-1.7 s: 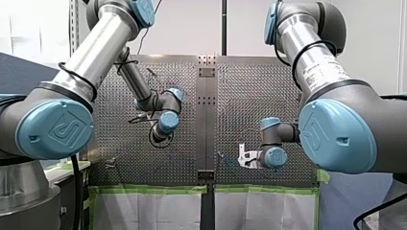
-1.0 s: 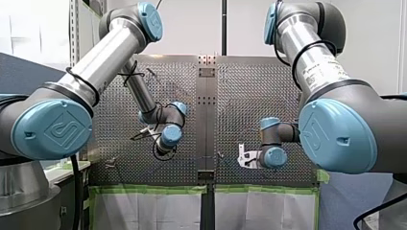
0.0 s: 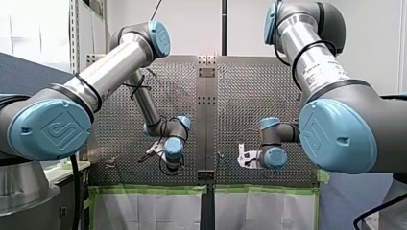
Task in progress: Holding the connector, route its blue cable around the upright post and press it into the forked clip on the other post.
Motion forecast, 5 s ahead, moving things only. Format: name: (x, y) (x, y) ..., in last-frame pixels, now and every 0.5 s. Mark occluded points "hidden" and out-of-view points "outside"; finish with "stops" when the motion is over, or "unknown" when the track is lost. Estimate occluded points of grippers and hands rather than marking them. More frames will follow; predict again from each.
robot's left gripper: (175, 168) (185, 166) (195, 166) (199, 166) (200, 165) (200, 162) (201, 161) stops
robot's right gripper: (255, 160) (255, 160) (252, 160) (250, 159) (247, 160) (247, 166) stops

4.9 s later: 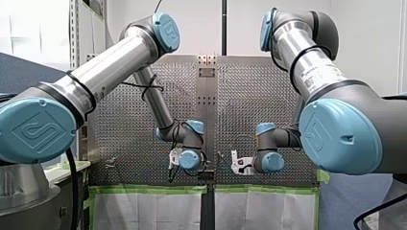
blue cable with connector: (187, 158) (188, 158) (189, 159) (192, 161) (195, 161) (197, 161) (198, 160) (200, 159) (201, 159) (203, 158) (205, 157)
robot's right gripper: (245, 167) (246, 167) (248, 163) (252, 162) (257, 161) (260, 161) (260, 160) (263, 159) (267, 156) (269, 153) (276, 151)

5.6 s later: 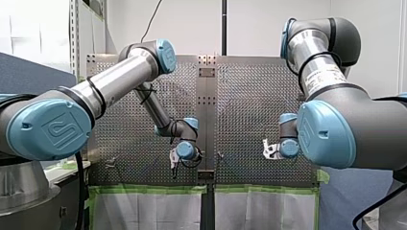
robot's left gripper: (198, 156) (200, 158) (206, 161) (207, 157) (214, 157) (216, 157) (216, 157) (214, 155) (220, 145) (222, 139) (215, 130)
robot's right gripper: (284, 151) (286, 152) (283, 153) (281, 154) (281, 154) (280, 154) (280, 154) (280, 154) (279, 154) stops

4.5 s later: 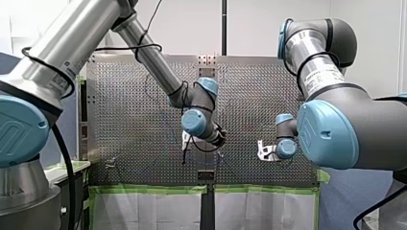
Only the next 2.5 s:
robot's left gripper: (222, 139) (215, 130) (206, 120) (196, 110) (186, 108) (175, 125)
robot's right gripper: (277, 155) (276, 155) (275, 154) (273, 154) (272, 152) (270, 137)

